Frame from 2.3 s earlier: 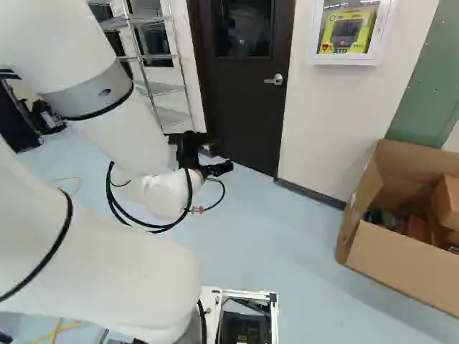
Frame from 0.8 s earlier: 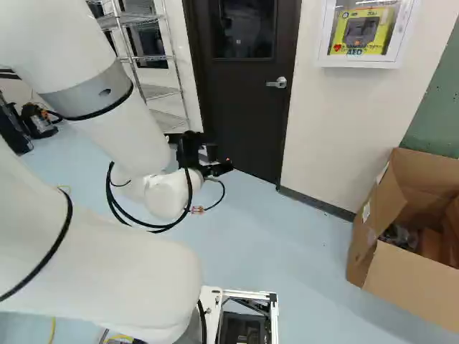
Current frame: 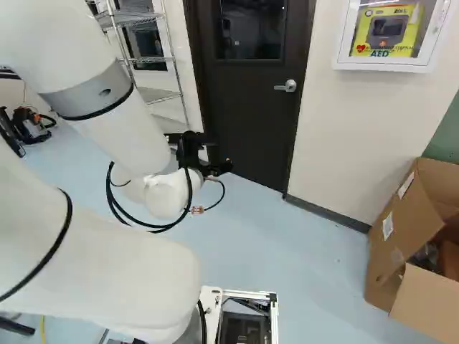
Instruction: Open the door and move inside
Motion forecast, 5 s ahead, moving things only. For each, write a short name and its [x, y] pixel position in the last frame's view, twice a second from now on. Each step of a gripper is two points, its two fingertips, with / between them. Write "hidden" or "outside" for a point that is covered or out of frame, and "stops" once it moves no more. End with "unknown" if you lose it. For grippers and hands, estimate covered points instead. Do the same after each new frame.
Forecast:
dark door with window and lever handle: [249, 89] [253, 92] [258, 96] [263, 99] [240, 102] [218, 104] [198, 107] [190, 108] [182, 110] stops
black robot gripper: [230, 163]/[232, 168] [230, 163]/[232, 168] [230, 163]/[232, 168] [230, 163]/[232, 168] [230, 163]/[232, 168] [230, 163]/[232, 168] [230, 163]/[232, 168] [230, 160]/[232, 165] [230, 158]/[232, 163] [229, 149]/[232, 155] [230, 139]/[232, 144]

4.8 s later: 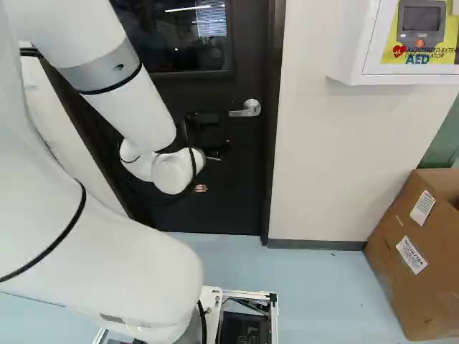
black robot gripper: [229, 143]/[232, 148] [231, 133]/[233, 138] [233, 123]/[236, 128] [236, 115]/[238, 120] [237, 107]/[240, 113] [239, 103]/[241, 108] [240, 107]/[242, 112] [240, 113]/[242, 118] [241, 119]/[243, 124] [237, 122]/[240, 126] [233, 124]/[235, 128]

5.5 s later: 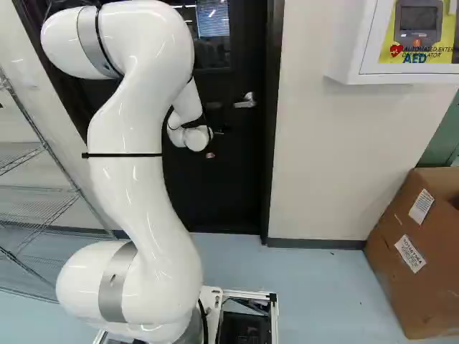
black robot gripper: [229, 125]/[231, 130] [224, 123]/[226, 127] [220, 120]/[221, 124] [217, 118]/[218, 121] [217, 117]/[218, 121] [219, 119]/[220, 122] [221, 121]/[222, 124] [222, 123]/[223, 127] [221, 125]/[222, 129] [220, 128]/[221, 133] [222, 133]/[224, 137]

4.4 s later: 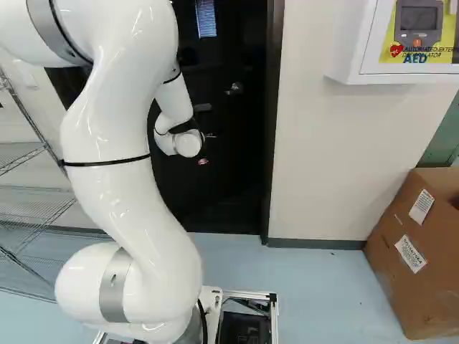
dark door with window and lever handle: [174, 99] [174, 99] [174, 99] [174, 99] [174, 99] [174, 99] [174, 99] [174, 100] [174, 101] [170, 103] [154, 109]
black robot gripper: [219, 128]/[221, 132] [222, 132]/[223, 136] [225, 137]/[227, 141] [231, 142]/[233, 146] [235, 145]/[237, 149] [240, 147]/[242, 152] [244, 150]/[246, 155] stops

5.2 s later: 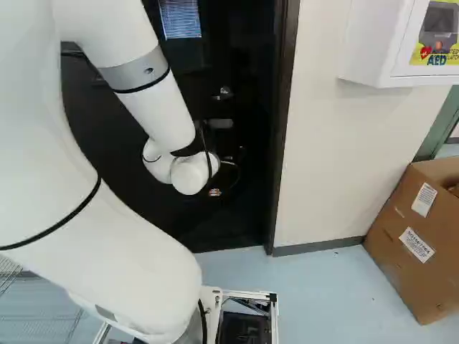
dark door with window and lever handle: [148, 110] [143, 114] [145, 118] [147, 122] [148, 125] [149, 128] [149, 128] [149, 128] [148, 128] [146, 127] [144, 127]
black robot gripper: [244, 150]/[246, 155] [244, 150]/[246, 155] [244, 150]/[246, 155] [244, 150]/[246, 155] [244, 150]/[246, 155] [244, 150]/[246, 155] [241, 148]/[243, 153] [235, 146]/[238, 151] [229, 144]/[231, 149] [222, 143]/[224, 148] [215, 142]/[217, 147]

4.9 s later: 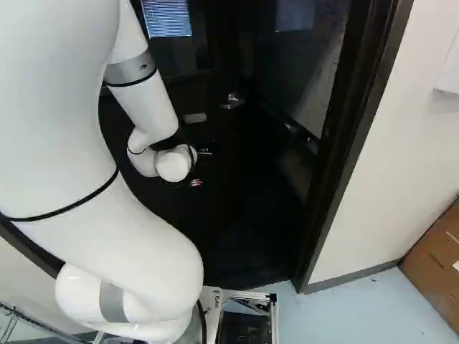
dark door with window and lever handle: [145, 127] [139, 125] [134, 124] [128, 123] [121, 121] [115, 120] [109, 120] [103, 119] [96, 119] [90, 119] [86, 120]
black robot gripper: [217, 142]/[219, 147] [209, 140]/[211, 144] [201, 137]/[203, 142] [193, 135]/[195, 140] [186, 133]/[188, 137] [179, 131]/[181, 136] [172, 130]/[174, 134] [165, 129]/[167, 133] [158, 128]/[160, 132] [151, 127]/[153, 132] [147, 127]/[149, 131]

